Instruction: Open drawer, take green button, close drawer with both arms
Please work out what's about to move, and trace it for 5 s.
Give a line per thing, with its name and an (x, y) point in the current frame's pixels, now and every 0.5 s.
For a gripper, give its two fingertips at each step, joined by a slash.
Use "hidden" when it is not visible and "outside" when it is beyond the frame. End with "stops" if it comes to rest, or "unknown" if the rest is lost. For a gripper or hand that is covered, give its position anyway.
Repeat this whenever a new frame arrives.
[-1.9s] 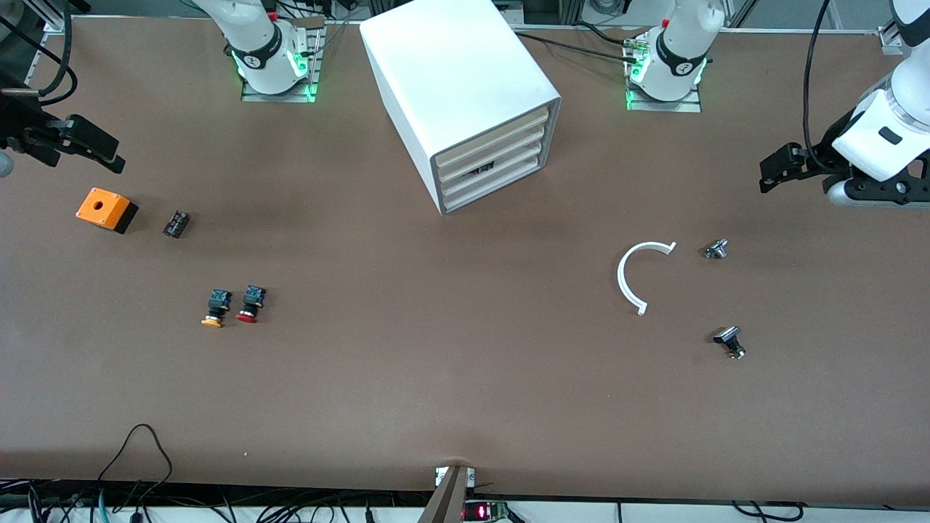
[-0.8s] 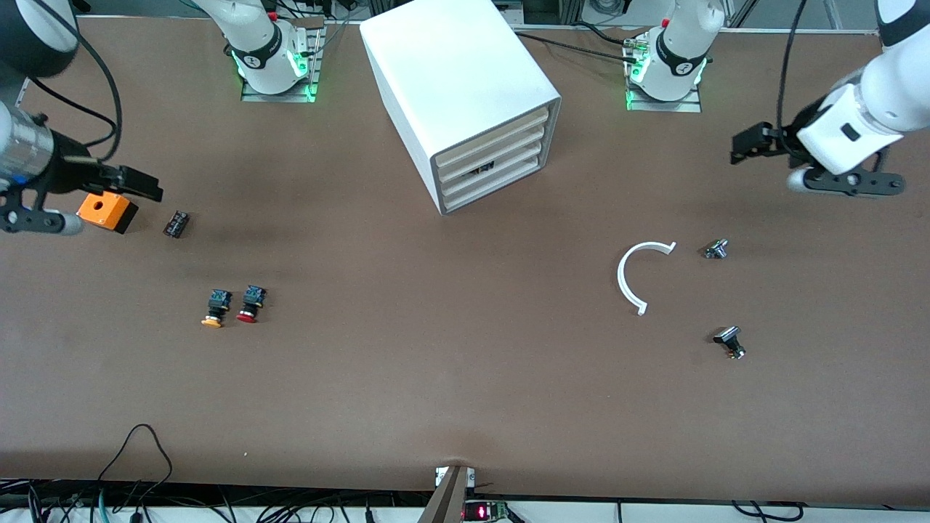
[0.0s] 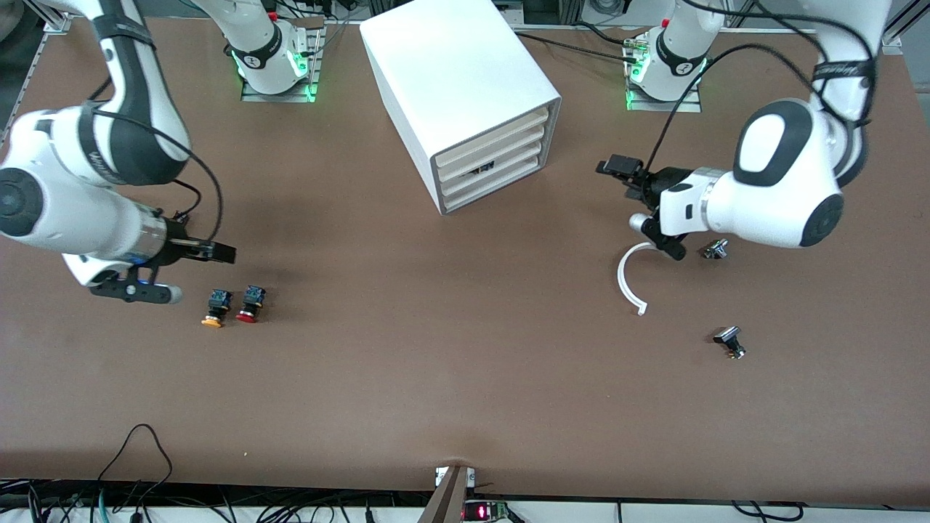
white drawer: (478, 144) (478, 144) (478, 144) (478, 144) (478, 144) (483, 153) (499, 180) (506, 193) stops
green button: (481, 169) (481, 169) (481, 169) (481, 169) (481, 169) (486, 180) (502, 210) (510, 224) stops
robot's left gripper: (598, 168)/(624, 191) (556, 172)/(567, 196) (530, 169)/(533, 182) (511, 162)/(513, 174) (502, 160)/(502, 164) (509, 175)/(509, 179) (531, 210)/(532, 213) (544, 223)/(547, 233) (579, 219)/(590, 241) (622, 211)/(645, 228) (657, 202)/(701, 215)
robot's right gripper: (186, 252)/(231, 258) (231, 258)/(273, 269) (268, 254)/(309, 269) (296, 254)/(336, 274) (318, 257)/(356, 280) (350, 258)/(385, 286) (402, 251)/(432, 283) (459, 233)/(486, 266) (493, 213)/(517, 244) (501, 215)/(524, 245) (509, 219)/(523, 238)

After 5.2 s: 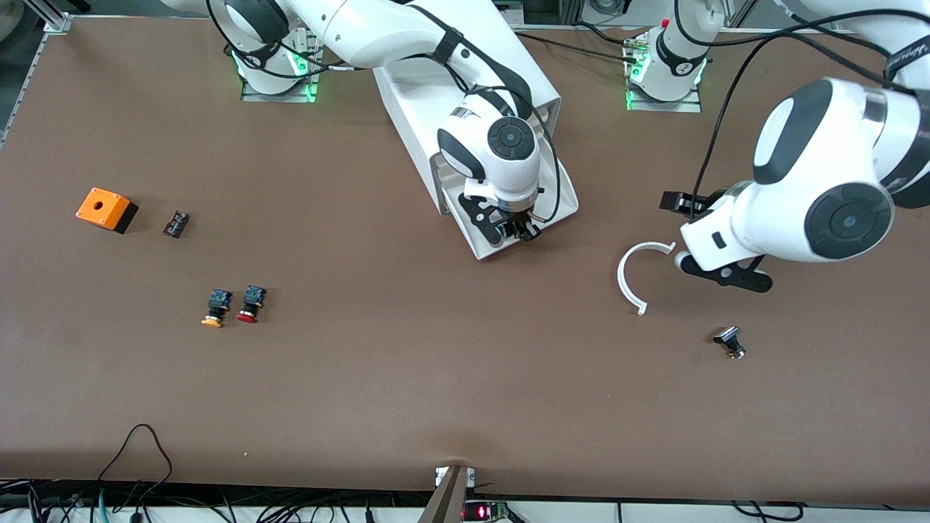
white drawer: (507, 195) (507, 195) (507, 195) (507, 195) (507, 195) (507, 195) (496, 175) (488, 160) (481, 149) stops
green button: (511, 225) (469, 244) (427, 262) (383, 278) (334, 286) (286, 294) stops
robot's left gripper: (671, 204)/(722, 217) (690, 231)/(744, 238) (654, 273)/(701, 271) (588, 272)/(625, 257) (537, 272)/(570, 256) (520, 259)/(551, 241) (508, 227)/(541, 211) (498, 211)/(531, 196) (484, 195)/(517, 181) (478, 186)/(511, 173) (478, 186)/(512, 172)
robot's right gripper: (511, 222)/(522, 236) (506, 221)/(517, 235) (453, 242)/(469, 254) (369, 271)/(389, 276) (310, 285)/(329, 287) (275, 293)/(292, 292) (270, 289)/(289, 287) (230, 300)/(269, 298) (171, 300)/(217, 296) (104, 242)/(160, 240) (79, 192)/(139, 190)

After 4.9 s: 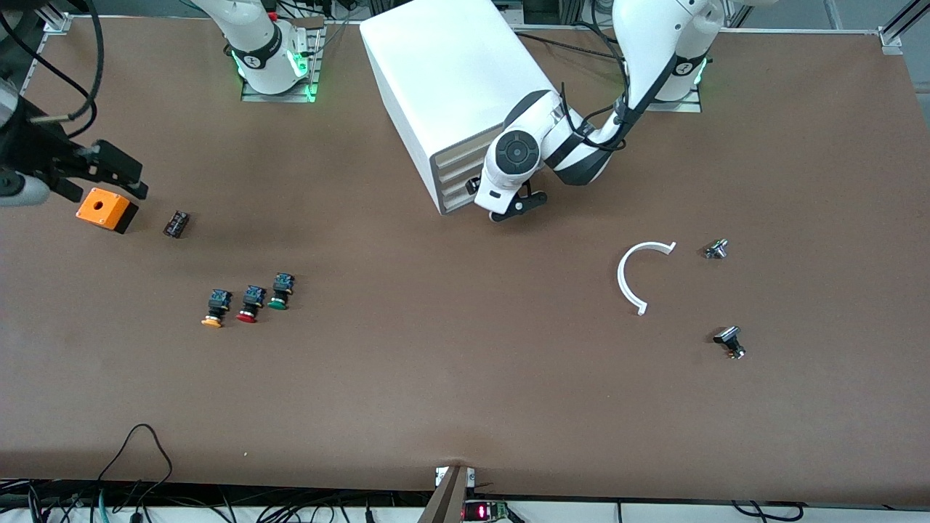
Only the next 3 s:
robot's left gripper: (478, 186)/(511, 172) (488, 194)/(523, 179) (559, 230)/(602, 220) (643, 228)/(696, 226) (743, 216)/(804, 220) (765, 207)/(824, 206) (773, 199)/(831, 197)
robot's right gripper: (83, 197)/(143, 195) (61, 165)/(122, 166) (67, 147)/(125, 153) stops

